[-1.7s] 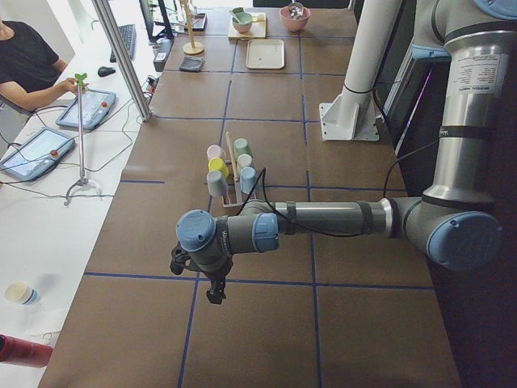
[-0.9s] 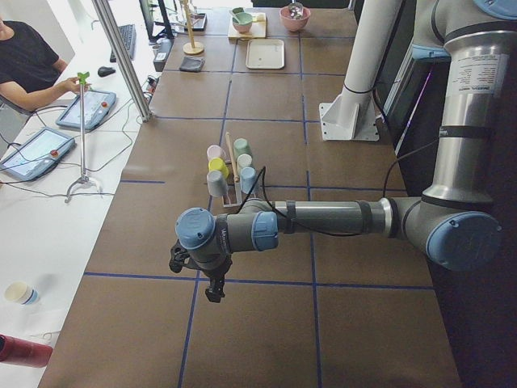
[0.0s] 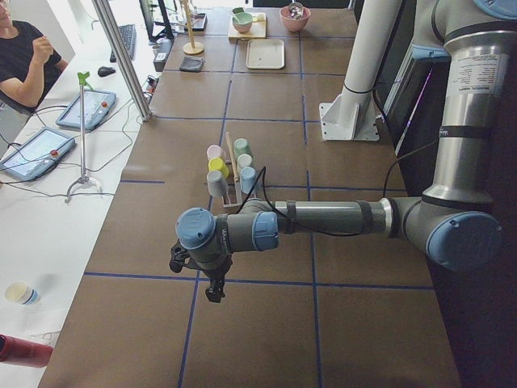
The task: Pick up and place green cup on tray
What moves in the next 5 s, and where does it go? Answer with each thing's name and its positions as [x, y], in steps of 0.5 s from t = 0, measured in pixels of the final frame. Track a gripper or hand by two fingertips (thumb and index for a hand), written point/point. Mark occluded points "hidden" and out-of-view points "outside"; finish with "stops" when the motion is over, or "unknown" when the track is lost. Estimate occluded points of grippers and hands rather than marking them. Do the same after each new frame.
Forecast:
left gripper: [213, 301]/[217, 293] [212, 297]/[215, 289] [210, 294]/[214, 286] [209, 290]/[212, 283] [208, 288]/[212, 281] stops
right gripper: outside outside [261, 25]/[261, 21] [265, 34]/[265, 31] [268, 40]/[268, 36] [269, 42]/[269, 39] stops
person's hand: [44, 38]/[49, 41] [20, 32]/[25, 30] [2, 28]/[7, 22] [2, 28]/[7, 22] [2, 29]/[7, 23] stops

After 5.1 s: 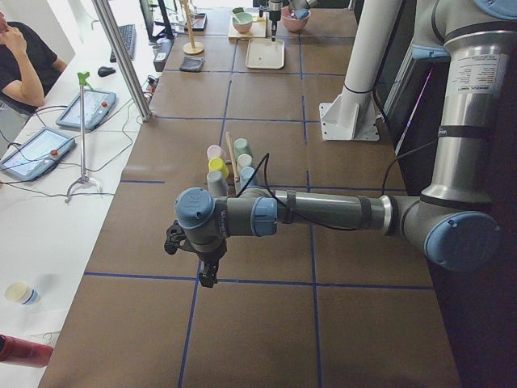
cream rectangular tray: [265, 53] [264, 51] [259, 41] [249, 38] [240, 49] [247, 78] [254, 106] [256, 112] [258, 118] stops
left gripper: [207, 286]/[210, 279] [206, 285]/[209, 278] [206, 285]/[209, 278] [206, 285]/[209, 278] [205, 284]/[208, 277] [205, 283]/[208, 276] [204, 282]/[208, 275] [204, 282]/[208, 275] [202, 280]/[205, 272] [192, 267]/[196, 260] [171, 230]/[177, 222]
right gripper: [273, 41]/[273, 40] [272, 35]/[272, 33] [268, 28]/[268, 26] [260, 26]/[260, 25] [253, 38]/[253, 37] [257, 62]/[257, 60] [262, 86]/[262, 84] [266, 92]/[266, 91] [267, 96]/[267, 94] [263, 91]/[263, 88] [257, 76]/[258, 72]

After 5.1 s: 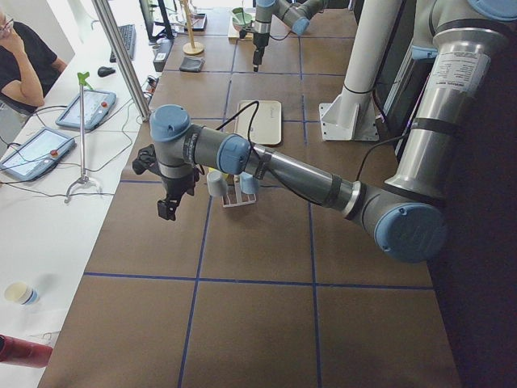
left gripper: [166, 219]/[172, 212] [170, 178]/[188, 174] [178, 144]/[203, 144] [194, 129]/[217, 138] [210, 114]/[231, 131] [227, 107]/[245, 128] [243, 112]/[257, 131] [246, 120]/[259, 137] [250, 127]/[262, 144] [249, 131]/[259, 148] [247, 134]/[255, 150]
right gripper: [255, 72]/[256, 68] [248, 59]/[249, 55] [243, 48]/[244, 45] [244, 45]/[244, 42] [244, 42]/[245, 38] stops

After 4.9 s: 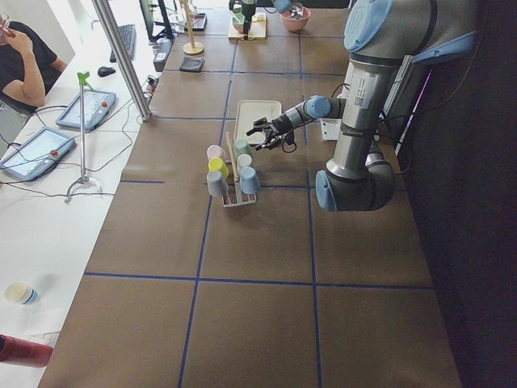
left gripper: [247, 133]/[256, 150] [245, 136]/[253, 152] [244, 139]/[251, 155] [242, 142]/[249, 157] [241, 142]/[247, 156] [241, 142]/[245, 155] [240, 142]/[244, 154] [239, 141]/[243, 153] [238, 139]/[243, 152] stops

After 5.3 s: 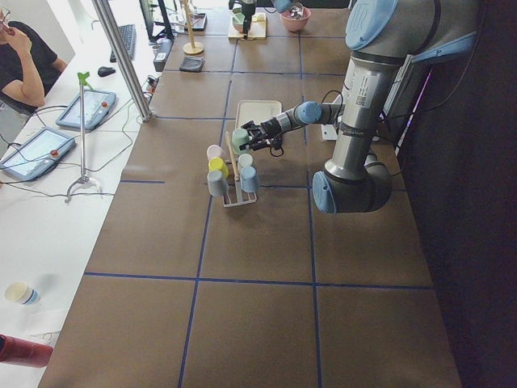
pale green cup: [241, 141] [241, 137] [240, 131] [239, 118] [238, 104] [243, 102] [247, 100] stops
left gripper: [238, 134]/[242, 148] [239, 131]/[242, 145] [239, 124]/[241, 139] [237, 110]/[241, 126] [235, 95]/[241, 113] [236, 95]/[250, 107] [237, 95]/[255, 102] [240, 94]/[249, 101] [243, 93]/[244, 100] stops

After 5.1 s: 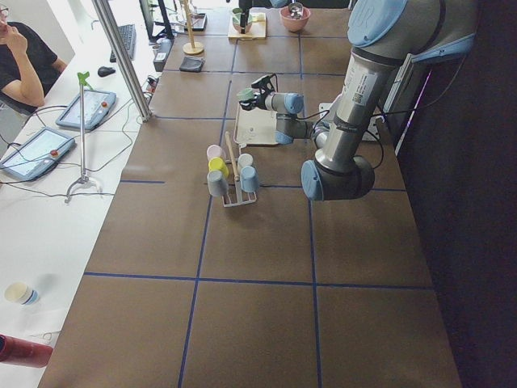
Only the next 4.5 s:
pale green cup: [246, 98] [247, 102] [248, 105] [249, 108] [249, 108] [250, 109] [250, 111] stops
left gripper: [244, 95]/[241, 103] [245, 99]/[242, 106] [246, 103]/[243, 110] [246, 105]/[244, 112] [246, 106]/[244, 112] [246, 106]/[244, 112] [246, 105]/[244, 113] [246, 105]/[244, 114] [243, 104]/[242, 112] [237, 103]/[240, 109]
right gripper: [242, 34]/[242, 31] [242, 24]/[242, 21] [242, 14]/[242, 11] [242, 8]/[242, 5] outside outside outside outside outside outside

